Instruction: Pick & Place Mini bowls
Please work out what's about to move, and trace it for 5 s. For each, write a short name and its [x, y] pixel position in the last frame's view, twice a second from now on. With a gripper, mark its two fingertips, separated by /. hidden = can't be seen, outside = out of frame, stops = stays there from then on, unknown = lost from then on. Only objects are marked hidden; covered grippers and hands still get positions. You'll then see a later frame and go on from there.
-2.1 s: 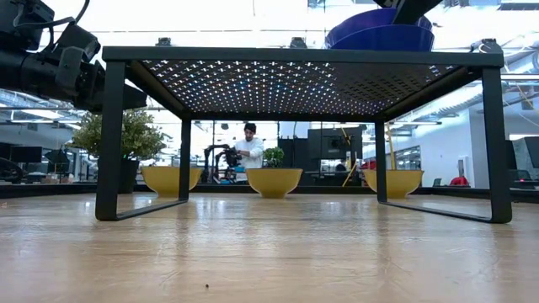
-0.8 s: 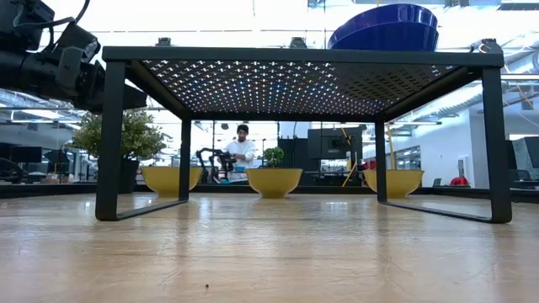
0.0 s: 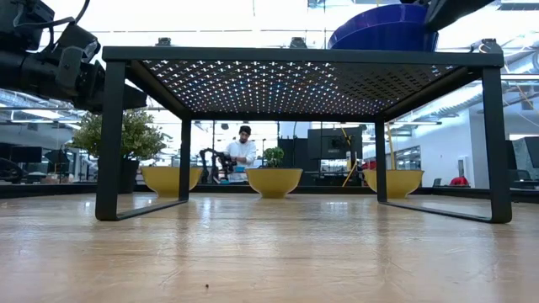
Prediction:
robot's right gripper: [436, 22]/[436, 22] outside outside outside [364, 22]/[364, 22] outside outside outside outside outside outside

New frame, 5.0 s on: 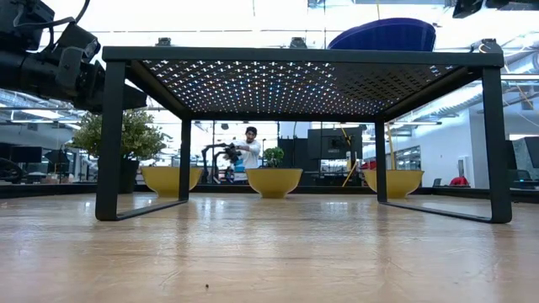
robot's left gripper: [148, 103]/[146, 97] [148, 103]/[146, 97] [151, 75]/[145, 58] [133, 51]/[117, 13] outside outside outside outside outside outside outside

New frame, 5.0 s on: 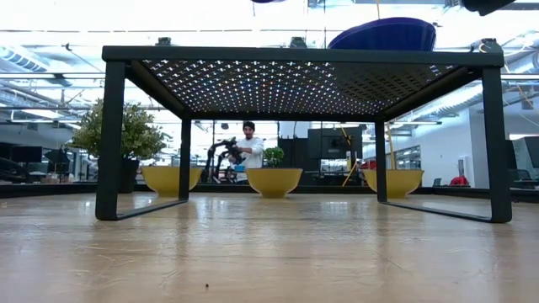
blue bowl: [267, 0] [284, 0] [294, 0] hidden [350, 1] [381, 8] [393, 12] [393, 17] [391, 23] [388, 31] [387, 34]
robot's right gripper: outside outside outside outside [340, 9]/[340, 9] [364, 43]/[364, 43] [374, 46]/[374, 46] [370, 58]/[370, 58] [363, 46]/[357, 59] outside outside

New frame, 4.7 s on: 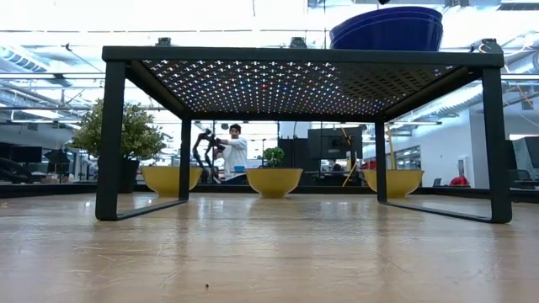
yellow bowl: [393, 183] [393, 183] [393, 183] [393, 183] [393, 183] [393, 183] [393, 183] [393, 183] [393, 183] [380, 132] [362, 70]
robot's right gripper: outside [370, 2]/[370, 3] [368, 22]/[368, 22] [375, 26]/[375, 26] [363, 16]/[363, 16] [392, 127]/[397, 127] [407, 168]/[424, 169] [412, 186]/[429, 185] [417, 193]/[426, 192] [391, 165]/[392, 165] [373, 88]/[373, 88]

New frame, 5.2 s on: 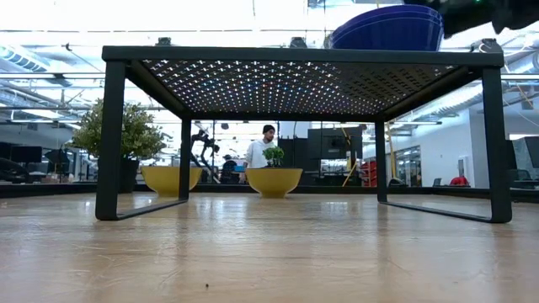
yellow bowl: [355, 45] [342, 28] [336, 20] hidden hidden [205, 1] [210, 18] [216, 35] [219, 42] [223, 46] [223, 46]
robot's left gripper: outside [309, 6]/outside [303, 18]/[318, 12] [309, 23]/[310, 22] outside outside [198, 46]/[199, 45] [204, 71]/[204, 71] stops
robot's right gripper: [370, 56]/[370, 56] [358, 21]/[358, 21] [358, 11]/[358, 11] [356, 5]/[357, 5] [366, 17]/[374, 16] [386, 5]/[393, 4] stops

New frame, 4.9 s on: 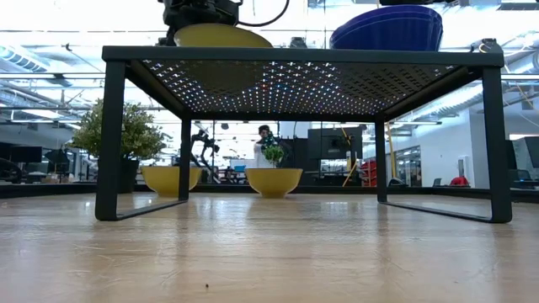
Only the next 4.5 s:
robot's left gripper: [204, 74]/[207, 69] [204, 67]/[207, 62] [199, 58]/[202, 53] [166, 80]/[169, 79] [198, 48]/[201, 48] [228, 27]/[230, 25] [228, 15]/[230, 14] [228, 31]/[229, 31] [227, 37]/[229, 37] [227, 37]/[229, 36]
robot's right gripper: [387, 5]/[395, 4] [387, 5]/[395, 5] [388, 7]/[395, 6] [390, 10]/[398, 9] [387, 12]/[396, 11] [355, 25]/[363, 23] [292, 84]/[297, 85] [285, 154]/[290, 155] [286, 170]/[291, 170] [294, 186]/[299, 186]

